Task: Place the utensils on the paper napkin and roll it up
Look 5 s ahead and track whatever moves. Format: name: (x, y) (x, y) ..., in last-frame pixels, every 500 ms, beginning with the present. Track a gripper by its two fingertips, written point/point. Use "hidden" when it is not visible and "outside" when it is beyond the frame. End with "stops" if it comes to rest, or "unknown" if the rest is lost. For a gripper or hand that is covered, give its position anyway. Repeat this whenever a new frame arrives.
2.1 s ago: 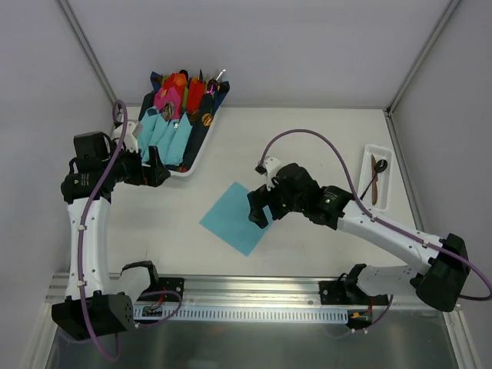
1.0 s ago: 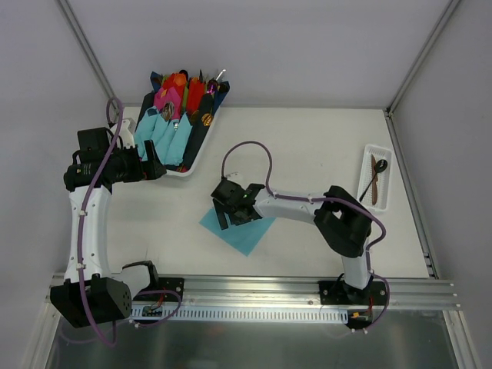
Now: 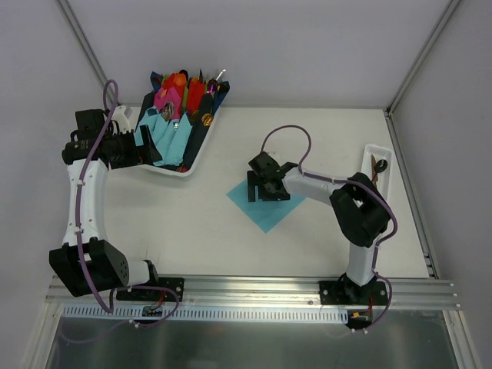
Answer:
black spoon: (374, 180) (374, 180) (373, 180) (373, 181) (372, 181) (372, 180) (372, 178) (350, 161) (273, 180) (268, 185) (265, 185)
robot's left gripper: (136, 162)/(161, 157) (135, 161)/(160, 157) (135, 160)/(160, 156) (133, 160)/(159, 156) (133, 163)/(159, 157) (133, 165)/(158, 159) (132, 165)/(158, 158) (131, 163)/(156, 157) (129, 165)/(156, 160) (129, 167)/(156, 162) (128, 168)/(155, 163)
robot's right gripper: (254, 200)/(277, 199) (254, 200)/(277, 198) (305, 152)/(321, 156) (372, 179)/(380, 185) (371, 180)/(375, 184) (368, 183)/(372, 186) (371, 182)/(371, 182) (365, 162)/(365, 162) (275, 182)/(275, 182) (267, 190)/(267, 190) (265, 189)/(265, 189)

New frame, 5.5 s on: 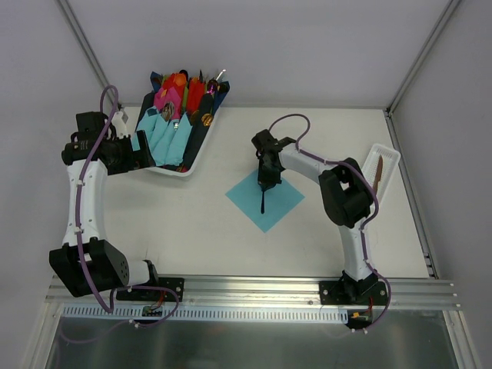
copper knife: (377, 179) (377, 179) (377, 179) (377, 179) (377, 179) (377, 179) (378, 178) (378, 178) (375, 171) (374, 172) (367, 169)
robot's left gripper: (128, 169)/(154, 164) (128, 170)/(155, 164) (128, 169)/(155, 164) (128, 167)/(155, 162) (132, 163)/(158, 159) (131, 161)/(157, 157) (131, 161)/(157, 157) stops
robot's right gripper: (265, 189)/(265, 189) (260, 188)/(265, 189) (282, 151)/(302, 155) (367, 169)/(376, 174) (368, 179)/(376, 183) (368, 189)/(377, 194) (370, 180)/(379, 185) (370, 177)/(380, 183) (373, 176)/(374, 177) (371, 178)/(371, 178) (365, 175)/(365, 175)

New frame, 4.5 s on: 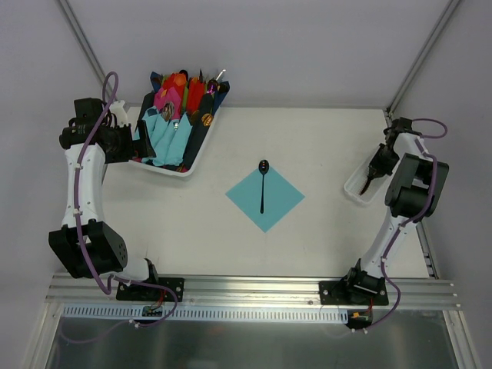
copper knife: (374, 172) (367, 169) (364, 167) (331, 166) (292, 175) (277, 182) (273, 184) (270, 187) (269, 189) stops
robot's right gripper: (371, 178)/(371, 178) (365, 175)/(365, 175) (364, 173)/(364, 173) (334, 165)/(334, 165) (289, 178)/(289, 178) (278, 185)/(278, 185) (273, 188)/(273, 188) (270, 190)/(270, 190) (269, 192)/(269, 192) (266, 192)/(270, 193) (264, 191)/(271, 193)

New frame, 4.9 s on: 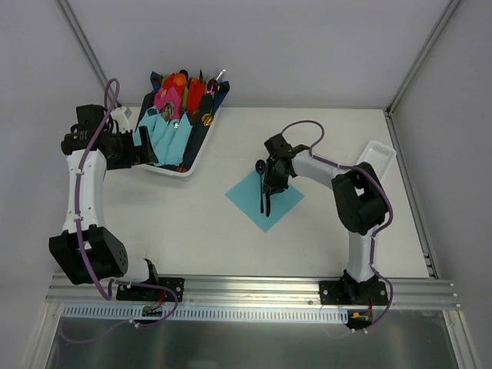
teal paper napkin: (264, 197) (264, 197) (264, 197) (264, 197) (264, 197) (264, 197) (266, 205) (266, 208) (265, 207) (265, 203) (265, 201)
black spoon: (261, 186) (261, 186) (261, 186) (261, 186) (261, 186) (261, 186) (261, 196) (261, 198) (261, 195) (261, 190) (261, 187)
robot's left gripper: (132, 165)/(157, 160) (156, 157)/(180, 161) (224, 168)/(238, 179) (258, 214)/(260, 221) (268, 228)/(268, 234) (267, 231)/(268, 234) (270, 243)/(270, 244) (267, 231)/(267, 232) (268, 223)/(268, 223) (270, 215)/(270, 216) (269, 213)/(269, 214)
robot's right gripper: (265, 192)/(270, 193) (268, 168)/(290, 174) (316, 186)/(339, 196) (320, 199)/(342, 210) (322, 201)/(344, 212) (323, 202)/(345, 214) (323, 204)/(344, 215) (319, 208)/(339, 219) (315, 213)/(334, 223) (313, 215)/(326, 223) (303, 220)/(308, 223)

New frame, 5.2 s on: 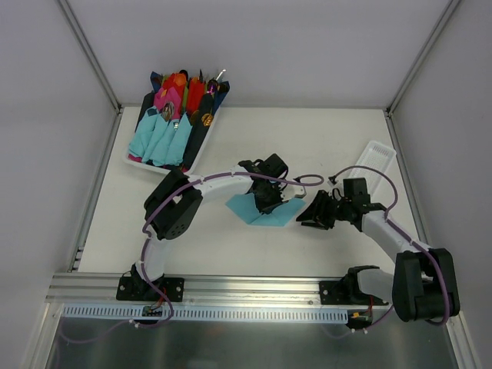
robot's left gripper: (269, 213)/(269, 213) (269, 212)/(269, 213) (269, 211)/(269, 212) (267, 209)/(268, 211) (253, 185)/(255, 189) (265, 213)/(266, 214) (263, 215)/(264, 216) (259, 214)/(260, 214) stops
robot's right gripper: (297, 219)/(301, 222) (283, 217)/(285, 218) (273, 218)/(274, 219) (273, 220)/(273, 220) (272, 219)/(272, 219) (271, 219)/(271, 219) (271, 219)/(271, 219) (271, 219)/(271, 219) (270, 219)/(271, 219) (263, 215)/(264, 216) (263, 218)/(263, 219)

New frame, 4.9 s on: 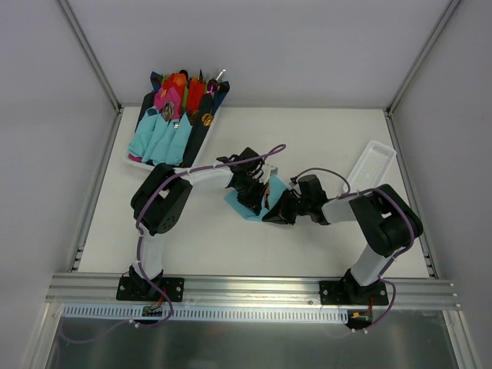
robot's right gripper: (263, 218)/(263, 219) (262, 218)/(262, 218) (262, 218)/(262, 218) (262, 218)/(262, 218) (262, 218)/(262, 218) (262, 218)/(262, 218) (263, 216)/(264, 217) (269, 223)/(270, 224) (272, 221)/(272, 222) stops

